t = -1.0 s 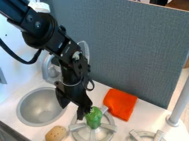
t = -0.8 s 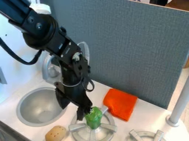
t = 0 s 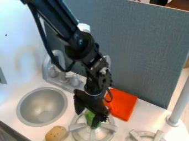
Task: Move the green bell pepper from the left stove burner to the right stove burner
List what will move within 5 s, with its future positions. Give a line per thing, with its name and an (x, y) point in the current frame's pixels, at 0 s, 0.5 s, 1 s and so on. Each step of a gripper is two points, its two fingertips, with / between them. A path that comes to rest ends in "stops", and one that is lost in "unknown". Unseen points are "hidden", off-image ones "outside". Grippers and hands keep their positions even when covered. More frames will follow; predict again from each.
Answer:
green bell pepper: (94, 118) (94, 118) (94, 118) (94, 117) (98, 113) (106, 112) (124, 126) (137, 140) hidden hidden hidden
black robot gripper: (78, 114)/(94, 127) (78, 110)/(94, 122) (80, 109)/(95, 120) (86, 111)/(93, 116) (89, 108)/(93, 110) (96, 107)/(99, 109) (114, 119)/(117, 122) (130, 134)/(133, 136) (142, 140)/(146, 140) (144, 140)/(149, 140) (134, 140)/(146, 140)

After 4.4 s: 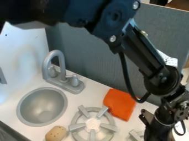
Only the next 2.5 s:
black robot gripper: (146, 140)/(149, 140) (136, 140)/(146, 140) (127, 140)/(143, 140) (108, 137)/(130, 139) (55, 119)/(73, 131) (37, 110)/(52, 119)

